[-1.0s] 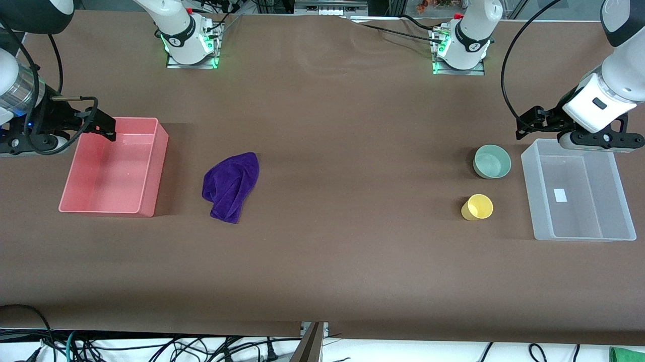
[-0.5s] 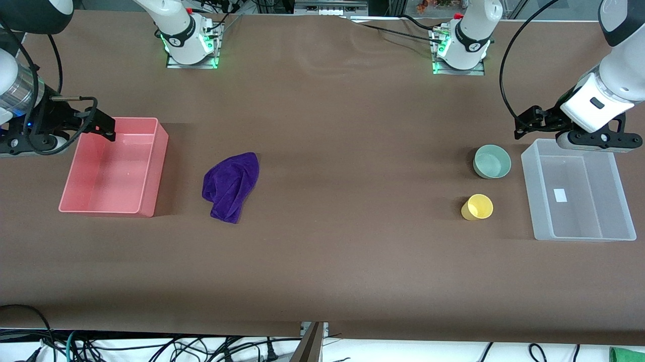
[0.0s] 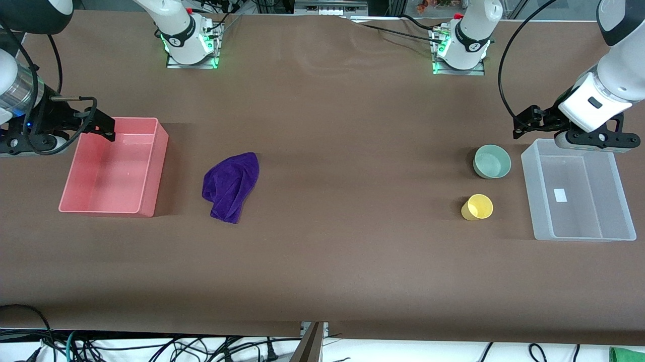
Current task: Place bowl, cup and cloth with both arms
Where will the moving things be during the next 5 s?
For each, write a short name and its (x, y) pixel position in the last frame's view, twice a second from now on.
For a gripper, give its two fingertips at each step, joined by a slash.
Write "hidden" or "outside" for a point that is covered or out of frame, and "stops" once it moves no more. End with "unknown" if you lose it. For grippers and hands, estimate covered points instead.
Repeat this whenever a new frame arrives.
purple cloth: (231, 185) (231, 185) (231, 185) (231, 185) (231, 185) (231, 185) (231, 186) (230, 190) (183, 187) (111, 168) (103, 157)
green bowl: (492, 162) (492, 162) (492, 162) (492, 162) (492, 162) (492, 162) (492, 162) (491, 162) (512, 158) (566, 163) (562, 185)
robot's left gripper: (515, 135)/(553, 138) (513, 135)/(551, 138) (510, 133)/(547, 136) (499, 136)/(532, 145) (499, 158)/(522, 179) (493, 164)/(506, 188) (491, 165)/(502, 188) (493, 174)/(495, 180) (517, 175)/(517, 176) (574, 183)/(574, 184) (572, 199)/(573, 201)
robot's right gripper: (69, 140)/(112, 138) (70, 140)/(112, 138) (80, 146)/(120, 143) (121, 167)/(158, 163) (179, 183)/(209, 180) (205, 192)/(231, 190) (218, 189)/(234, 187) (224, 189)/(225, 188) (175, 180)/(177, 179) (96, 156)/(99, 156) (88, 147)/(90, 147)

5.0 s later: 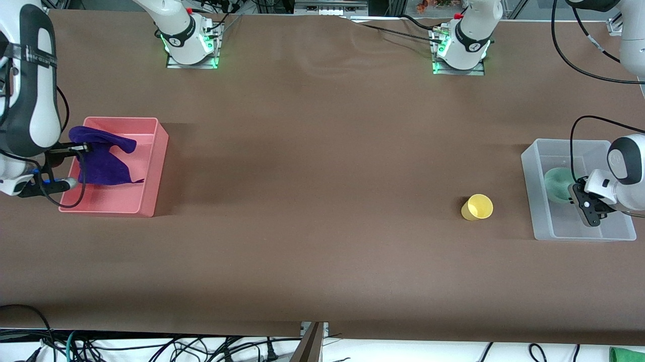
purple cloth: (103, 157) (108, 160) (118, 162) (125, 164) stops
yellow cup: (478, 207) (478, 207) (478, 207) (478, 207) (479, 207) (500, 201) (521, 197) (541, 192) (561, 188) stops
robot's left gripper: (572, 199)/(573, 201) (581, 192)/(593, 213) (532, 188)/(557, 209) (488, 202)/(511, 217) (478, 212)/(483, 215) (513, 204)/(514, 205) (578, 186)/(579, 187) (582, 189)/(583, 189) (572, 189)/(583, 198) (537, 172)/(568, 192) (505, 159)/(541, 171)
robot's right gripper: (88, 147)/(90, 147) (96, 150)/(98, 150) (87, 155)/(104, 153) (86, 155)/(119, 146) (99, 150)/(136, 145) (56, 134)/(98, 131) (64, 127)/(105, 124) (67, 129)/(108, 126) stops

